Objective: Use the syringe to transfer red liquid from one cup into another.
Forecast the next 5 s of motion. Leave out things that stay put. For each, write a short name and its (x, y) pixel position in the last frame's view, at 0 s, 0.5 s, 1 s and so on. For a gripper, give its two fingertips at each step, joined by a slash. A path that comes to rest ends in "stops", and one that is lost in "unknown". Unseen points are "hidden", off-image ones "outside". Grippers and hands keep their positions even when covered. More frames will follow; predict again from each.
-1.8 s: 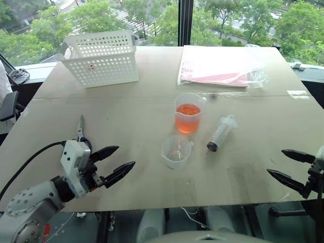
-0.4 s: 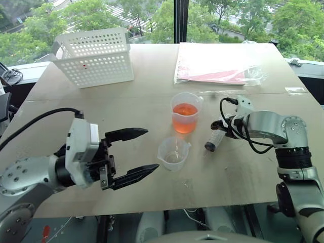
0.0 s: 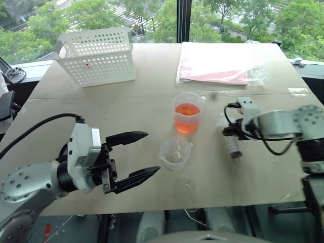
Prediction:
clear plastic syringe: (230, 136) (220, 64) (192, 65) (184, 95) (180, 87) (182, 90) (183, 92) (184, 93) (187, 92) (188, 90) (188, 89)
left gripper: (148, 134)/(160, 167) (143, 114)/(161, 141) (135, 107)/(154, 133) (128, 102)/(146, 127) (147, 57)/(165, 78) (162, 46)/(176, 69) (172, 47)/(182, 72) (182, 53)/(188, 71) (189, 60)/(191, 67) (191, 60)/(191, 65) (190, 57)/(191, 62)
right gripper: (229, 126)/(222, 132) (223, 59)/(211, 66) (196, 59)/(183, 65) (186, 89)/(176, 96) (184, 80)/(172, 88) (185, 83)/(174, 91) (186, 85)/(175, 93) (187, 86)/(176, 94) (190, 85)/(179, 93) stops

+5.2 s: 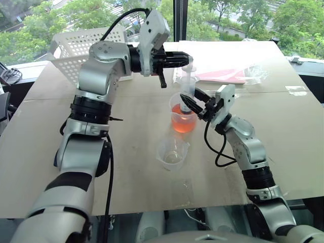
clear plastic syringe: (188, 88) (177, 85) (176, 83) (177, 79) (185, 70) (190, 59) (171, 112) (166, 121) stops
left gripper: (190, 56)/(191, 61) (159, 53)/(171, 69) (160, 79)/(173, 94) (160, 76)/(174, 91) (146, 92)/(159, 111) (131, 126)/(141, 148) (125, 131)/(136, 159) (149, 112)/(158, 140) (164, 112)/(171, 126) (155, 111)/(165, 135) (152, 77)/(161, 103)
right gripper: (190, 87)/(180, 94) (181, 85)/(170, 93) (180, 82)/(169, 91) (181, 79)/(170, 87) (189, 69)/(177, 78) (194, 58)/(180, 70) (172, 111)/(164, 125) (168, 119)/(161, 134) (169, 118)/(162, 132) (168, 118)/(160, 134) (167, 118)/(159, 133)

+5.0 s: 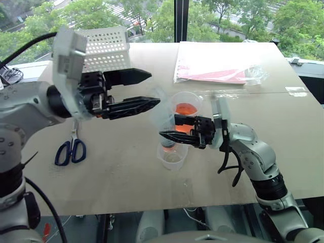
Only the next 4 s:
clear plastic syringe: (164, 120) (166, 121) (167, 126) (167, 130) (171, 121) (193, 82) (243, 103) (237, 127) (239, 128)
left gripper: (152, 75)/(160, 100) (165, 86)/(167, 94) (166, 98)/(167, 102) (165, 102)/(166, 107) (162, 96)/(170, 115) (150, 107)/(163, 129) (158, 117)/(173, 145) (163, 132)/(177, 165) (137, 102)/(157, 121)
right gripper: (167, 118)/(159, 133) (168, 118)/(161, 132) (169, 121)/(162, 136) (168, 123)/(160, 137) (173, 113)/(164, 127) (196, 77)/(185, 88) (242, 94)/(234, 101) (236, 117)/(228, 125) (243, 115)/(234, 130)

